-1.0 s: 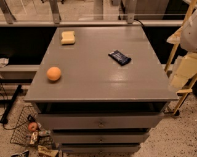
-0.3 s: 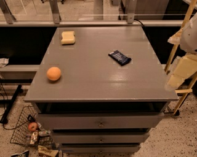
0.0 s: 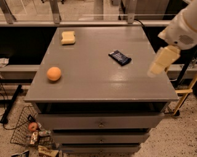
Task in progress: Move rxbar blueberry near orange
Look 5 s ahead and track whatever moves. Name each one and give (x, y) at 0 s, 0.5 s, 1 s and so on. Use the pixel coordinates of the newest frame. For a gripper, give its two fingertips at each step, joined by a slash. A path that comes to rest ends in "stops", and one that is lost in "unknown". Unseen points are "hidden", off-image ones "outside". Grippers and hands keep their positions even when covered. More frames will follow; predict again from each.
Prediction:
dark blue RXBAR blueberry bar: (120, 58) (120, 58) (120, 58) (120, 58) (120, 58) (119, 58) (117, 56) (114, 53) (110, 48) (104, 56) (94, 67)
robot gripper with beige fingers: (150, 75)/(159, 36) (129, 57)/(145, 32) (118, 56)/(139, 36) (110, 57)/(136, 42) (111, 59)/(129, 48) (113, 60)/(123, 54) (111, 58)/(120, 52) (108, 55)/(116, 49) (105, 51)/(112, 44) (99, 60)/(105, 52) (91, 72)/(95, 63)

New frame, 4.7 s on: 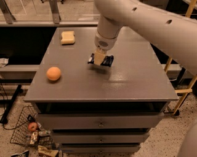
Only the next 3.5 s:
dark blue RXBAR blueberry bar: (101, 60) (91, 70) (84, 75) (79, 77) stops
robot gripper with beige fingers: (97, 65)/(102, 56) (88, 76)/(92, 66) (82, 81)/(84, 71) (78, 83)/(80, 73) (77, 82)/(79, 72) (76, 83)/(79, 73) (77, 87)/(80, 69) (77, 91)/(80, 65)

